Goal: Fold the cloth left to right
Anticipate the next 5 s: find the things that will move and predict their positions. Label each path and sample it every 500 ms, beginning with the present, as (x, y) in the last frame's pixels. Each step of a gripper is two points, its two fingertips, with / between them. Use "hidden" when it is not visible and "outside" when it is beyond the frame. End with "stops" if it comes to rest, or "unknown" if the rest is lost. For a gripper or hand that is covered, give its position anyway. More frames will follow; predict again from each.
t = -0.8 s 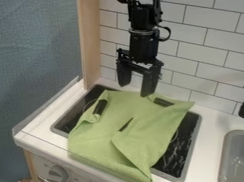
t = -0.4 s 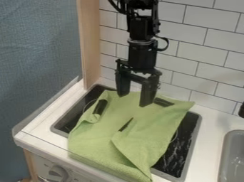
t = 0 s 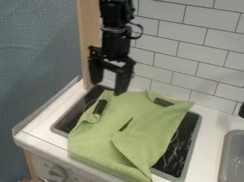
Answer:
green cloth: (127, 132) (127, 132) (127, 132) (127, 132) (127, 132) (127, 132) (128, 131) (133, 131) (140, 133) (142, 134) (142, 134)
black robot gripper: (96, 83)/(120, 94) (85, 92)/(109, 103) (75, 102)/(98, 113) (73, 109)/(92, 118) (77, 116)/(88, 121) (80, 121)/(85, 123) (85, 109)/(90, 112) (104, 100)/(109, 102) (140, 109)/(145, 111) (146, 136)/(152, 139) (145, 138)/(157, 149)

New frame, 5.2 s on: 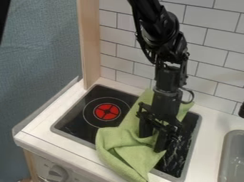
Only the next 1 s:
black robot gripper: (144, 136)/(159, 151) (144, 118)/(167, 134) (142, 92)/(167, 106)

